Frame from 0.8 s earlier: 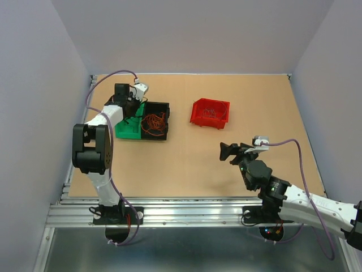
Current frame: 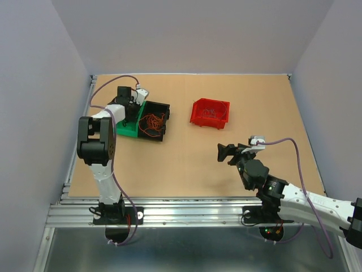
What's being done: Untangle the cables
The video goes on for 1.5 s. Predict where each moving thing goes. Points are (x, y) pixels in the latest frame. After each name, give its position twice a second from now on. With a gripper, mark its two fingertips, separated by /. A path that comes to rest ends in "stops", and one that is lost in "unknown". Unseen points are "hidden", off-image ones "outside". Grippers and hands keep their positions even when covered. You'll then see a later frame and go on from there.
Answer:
robot's left gripper: (133, 116)/(133, 116) (125, 106)/(132, 110) (124, 104)/(135, 109) (110, 117)/(130, 125)

